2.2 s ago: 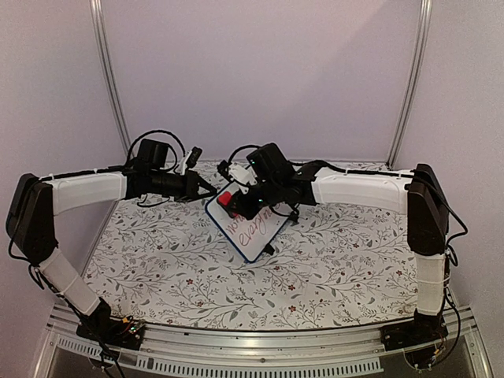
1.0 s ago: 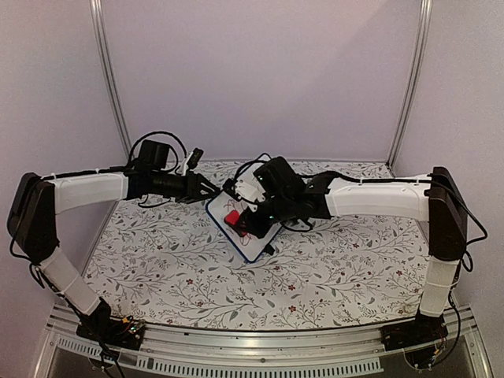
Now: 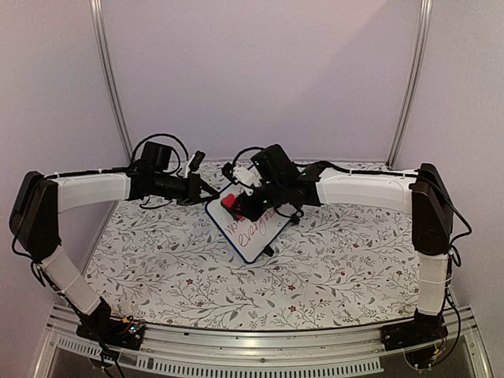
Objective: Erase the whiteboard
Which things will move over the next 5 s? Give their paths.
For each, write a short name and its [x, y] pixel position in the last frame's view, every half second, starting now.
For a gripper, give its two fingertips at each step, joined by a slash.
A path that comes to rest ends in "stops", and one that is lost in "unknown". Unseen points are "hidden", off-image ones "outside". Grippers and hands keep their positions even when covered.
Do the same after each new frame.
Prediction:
red and black eraser: [232, 206] [235, 214] [239, 218] [234, 205] [240, 212] [245, 219] [237, 204] [241, 207] [246, 212] [239, 195] [245, 205]
robot's right gripper: [233, 210]/[236, 206] [236, 218]/[240, 214] [240, 222]/[244, 219] [233, 204]/[237, 201] [241, 215]/[244, 212] [247, 223]/[250, 220] [237, 205]/[241, 202] [239, 207]/[243, 204] [246, 214]/[250, 211] [240, 197]/[244, 194] [245, 208]/[249, 205]

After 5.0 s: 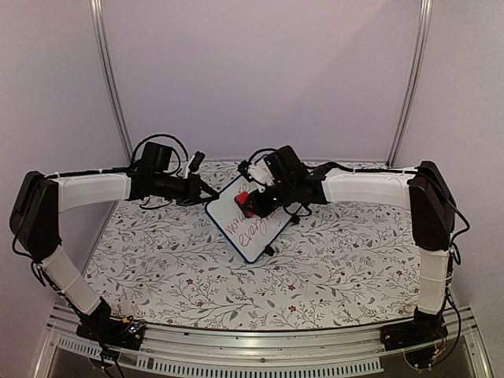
red and black eraser: [245, 205] [250, 213] [247, 204] [245, 200] [249, 203] [248, 197] [252, 201] [251, 196] [254, 198] [255, 199] [250, 190]
robot's right gripper: [245, 208]/[249, 205] [251, 215]/[255, 212] [243, 198]/[247, 196] [247, 204]/[251, 201] [251, 208]/[255, 206] [247, 195]/[251, 192] [256, 210]/[260, 207] [250, 196]/[254, 194] [249, 195]/[253, 193] [257, 204]/[261, 202] [248, 189]/[252, 187]

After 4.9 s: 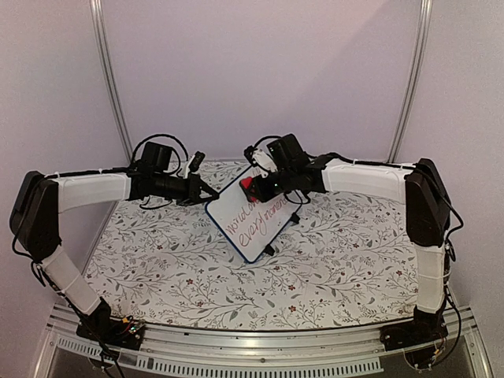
blue-framed whiteboard: [255, 209] [255, 209] [255, 209] [255, 209] [255, 209] [255, 209] [255, 209] [254, 211] [253, 215] [259, 227] [262, 233]
red and black eraser: [250, 189] [253, 194] [256, 198] [258, 199] [261, 201] [261, 200] [261, 198] [266, 192] [275, 181] [280, 176] [285, 187]
robot's left gripper: [218, 197]/[218, 196] [217, 197]/[218, 197] [218, 197]/[218, 196] [218, 197]/[218, 196] [217, 197]/[218, 197] [218, 197]/[218, 197] [217, 197]/[218, 197] [218, 197]/[218, 197] [218, 200]/[218, 199] [222, 211]/[222, 211] [225, 205]/[229, 203]
robot's right gripper: [249, 191]/[253, 189] [253, 197]/[257, 195] [256, 200]/[260, 198] [249, 186]/[253, 184] [260, 204]/[264, 202] [254, 190]/[258, 188] [255, 193]/[259, 191] [263, 203]/[267, 200] [277, 174]/[281, 172] [279, 178]/[283, 176] [285, 191]/[289, 189]

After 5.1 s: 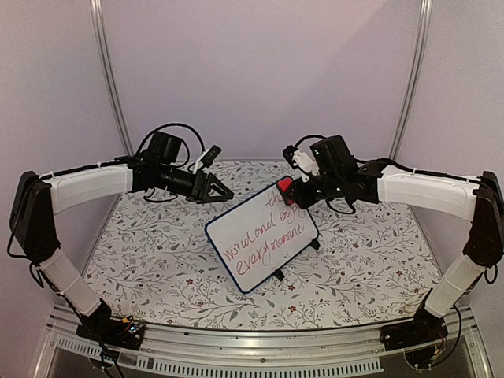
red and black eraser: [287, 191] [283, 196] [277, 201] [269, 201] [260, 205] [256, 210] [256, 210] [260, 207] [256, 210] [246, 219] [245, 230]
robot's left gripper: [227, 198]/[232, 196] [238, 196]/[243, 194] [242, 204]/[244, 204] [241, 205]/[242, 205] [241, 205]/[241, 205] [241, 205]/[241, 205] [241, 204]/[242, 204] [240, 203]/[242, 202] [239, 203]/[242, 202] stops
robot's right gripper: [286, 193]/[291, 191] [284, 195]/[288, 193] [275, 204]/[279, 201] [266, 204]/[271, 201] [257, 210]/[261, 207] [253, 214]/[257, 211] [256, 213]/[260, 210] [260, 210]/[265, 207] [254, 215]/[259, 212] [244, 223]/[248, 220] [245, 238]/[248, 234]

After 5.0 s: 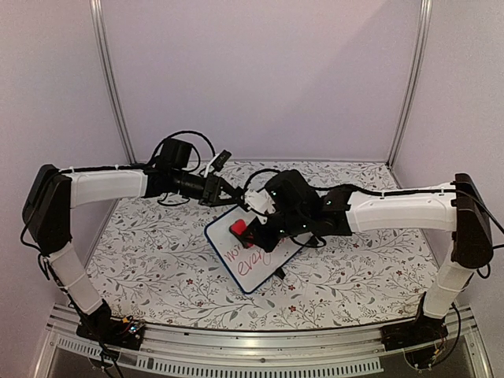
red and black eraser: [242, 233] [296, 193] [286, 194] [278, 196] [277, 203] [275, 211] [275, 214] [276, 215] [278, 215] [274, 205] [278, 210]
robot's right gripper: [242, 237]/[245, 233] [293, 197]/[298, 194] [283, 196]/[287, 194] [277, 199]/[281, 197] [272, 209]/[276, 207] [272, 215]/[277, 213] [272, 211]/[276, 209] [267, 198]/[272, 196] [277, 217]/[281, 215] [273, 205]/[278, 204] [277, 210]/[281, 208]

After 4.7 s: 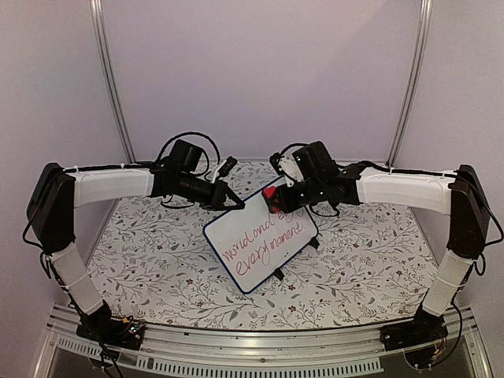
red and black eraser: [272, 199] [281, 213] [281, 205] [278, 195] [280, 207] [282, 196] [287, 208] [286, 204] [283, 192] [283, 193] [288, 204]
robot's right gripper: [272, 201]/[276, 199] [281, 218]/[286, 217] [281, 205]/[285, 203] [275, 198]/[279, 196] [279, 212]/[283, 210] [280, 197]/[284, 196] [288, 214]/[292, 213] [286, 203]/[290, 202] [281, 192]/[285, 190] [283, 196]/[287, 195] [288, 208]/[292, 207]

